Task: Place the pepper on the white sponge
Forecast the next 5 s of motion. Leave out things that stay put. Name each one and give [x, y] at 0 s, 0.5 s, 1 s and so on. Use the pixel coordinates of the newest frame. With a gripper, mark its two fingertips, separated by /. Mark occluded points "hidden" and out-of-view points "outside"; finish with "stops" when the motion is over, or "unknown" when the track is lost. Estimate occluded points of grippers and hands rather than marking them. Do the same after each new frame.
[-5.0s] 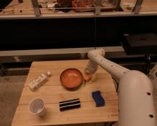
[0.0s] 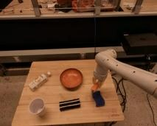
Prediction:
orange pepper: [95, 87] [96, 88] [96, 89] [96, 90] [97, 91] [97, 92] [98, 93] [98, 94] stops
robot's right gripper: [96, 84]/[95, 84] [96, 86]/[95, 85] [97, 87]/[96, 86] [97, 89]/[96, 88] [98, 90]/[97, 89] [98, 91]/[97, 91] stops

